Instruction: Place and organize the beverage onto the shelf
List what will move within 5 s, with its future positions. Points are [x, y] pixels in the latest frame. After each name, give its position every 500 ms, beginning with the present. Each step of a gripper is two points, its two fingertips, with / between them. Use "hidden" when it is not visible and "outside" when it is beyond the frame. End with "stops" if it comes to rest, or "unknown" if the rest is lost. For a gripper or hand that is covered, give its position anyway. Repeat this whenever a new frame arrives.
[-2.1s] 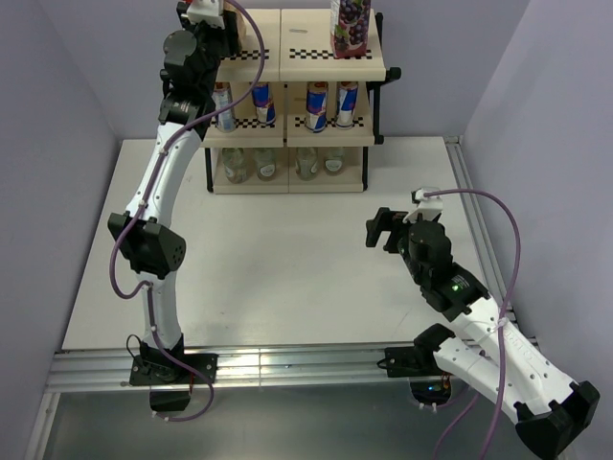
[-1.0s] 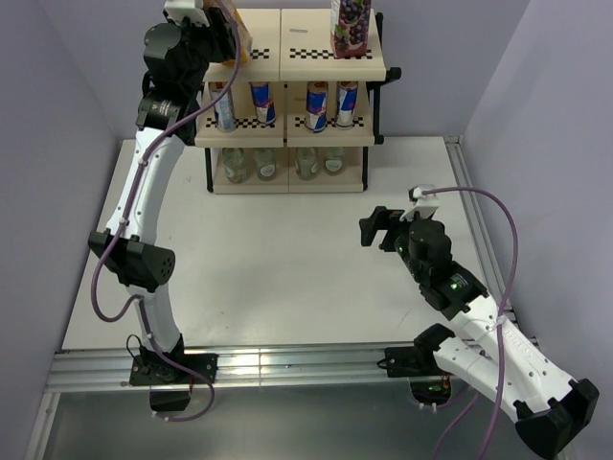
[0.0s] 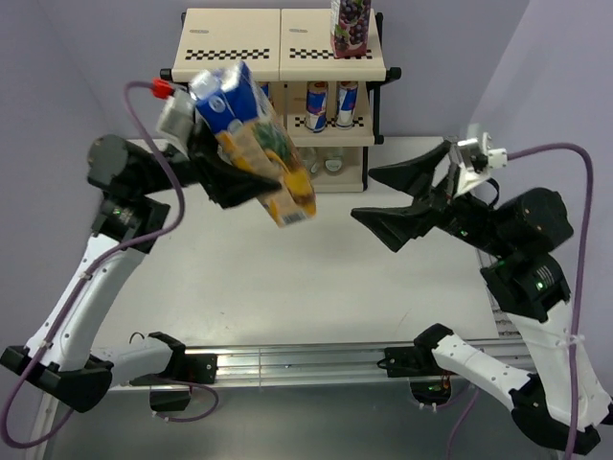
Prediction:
pineapple juice carton: [255, 144] [320, 222] [336, 244] [338, 245] [340, 242] [341, 238] [341, 230] [316, 174] [267, 52] [203, 21] [208, 24]
robot's left gripper: [279, 156]/[278, 180] [340, 247]/[332, 268] [342, 238]/[334, 267] [344, 218]/[334, 254] [353, 224]/[342, 261] [357, 233]/[346, 265] [355, 236]/[349, 258] [317, 186]/[333, 201] [244, 15]/[277, 25] outside [193, 2]/[221, 4]
robot's right gripper: [350, 205]/[366, 169] [316, 217]/[318, 181] [323, 215]/[327, 186] [334, 223]/[338, 191] [334, 222]/[338, 189] [331, 221]/[335, 187] [329, 219]/[334, 183] [412, 157]/[446, 129] [395, 165]/[432, 155] [397, 170]/[435, 161] [399, 178]/[436, 169]

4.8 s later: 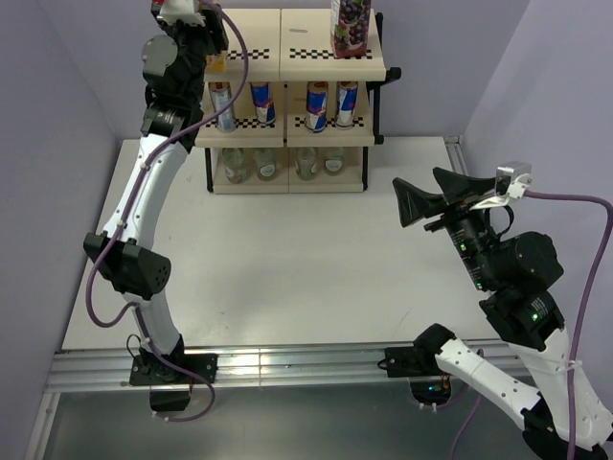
robot's left gripper: [189, 3]/[217, 5] [198, 1]/[225, 2] outside [194, 0]/outside [189, 6]/[223, 4] [187, 7]/[224, 6] [195, 7]/[221, 6] [193, 9]/[221, 7] [192, 14]/[226, 13] [190, 32]/[228, 31] [188, 35]/[227, 33]
robot's right gripper: [395, 176]/[433, 166] [396, 182]/[433, 172] [394, 182]/[431, 173] [390, 185]/[427, 175] [387, 187]/[423, 178] stops

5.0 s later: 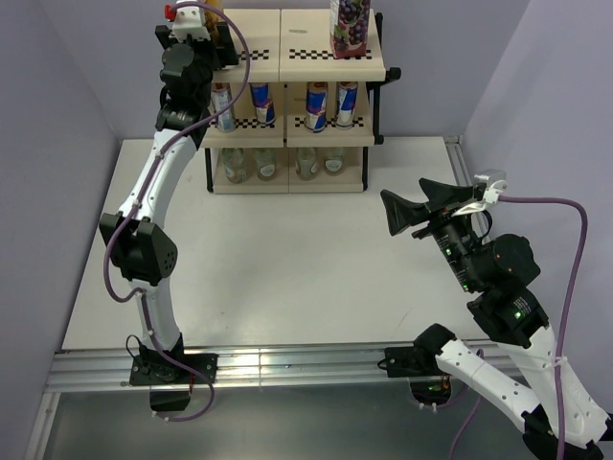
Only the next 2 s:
robot's left gripper: [188, 35]/[227, 33] [187, 40]/[226, 38] [171, 64]/[210, 57] [145, 149]/[180, 131] [142, 233]/[178, 219]
robot's right gripper: [383, 188]/[418, 178] [378, 190]/[414, 178] [363, 183]/[400, 175] [387, 178]/[426, 180] [408, 209]/[447, 212]

